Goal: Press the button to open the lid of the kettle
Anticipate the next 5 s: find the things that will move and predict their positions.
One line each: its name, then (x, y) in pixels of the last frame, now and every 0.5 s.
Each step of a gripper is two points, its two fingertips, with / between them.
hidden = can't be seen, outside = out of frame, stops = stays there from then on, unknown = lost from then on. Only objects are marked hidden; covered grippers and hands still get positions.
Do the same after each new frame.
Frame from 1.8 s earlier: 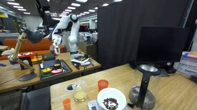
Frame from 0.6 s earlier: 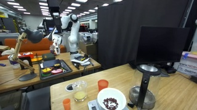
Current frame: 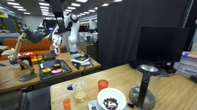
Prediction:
black robot gripper: (63, 32)/(60, 31) (88, 44)/(84, 40) (100, 46)/(95, 42) (104, 51)/(99, 46) (113, 58)/(106, 53) (124, 67)/(114, 59) (125, 68)/(116, 60) (126, 69)/(116, 60) (138, 74)/(126, 66) (146, 78)/(133, 69) (147, 77)/(134, 69)

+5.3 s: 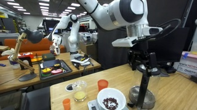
black robot gripper: (149, 76)/(134, 69) (148, 78)/(139, 75) (147, 75)/(144, 74) (147, 75)/(146, 74) (147, 76)/(145, 75) (146, 79)/(144, 78) (146, 79)/(144, 78) (145, 81)/(143, 80) (144, 83)/(142, 82) (143, 83)/(141, 82) (144, 81)/(142, 80)

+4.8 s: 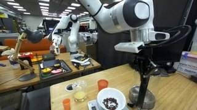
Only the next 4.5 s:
black and silver kettle lid: (149, 69) (149, 69) (149, 69) (149, 69) (149, 68) (151, 64) (153, 60) stops
black robot gripper: (143, 82)/(142, 81) (145, 80)/(143, 79) (145, 81)/(144, 80) (145, 81)/(144, 80) (145, 81)/(143, 80) (145, 82)/(143, 81) (146, 82)/(143, 81) (150, 82)/(140, 78) (150, 82)/(140, 77) (157, 83)/(140, 74)

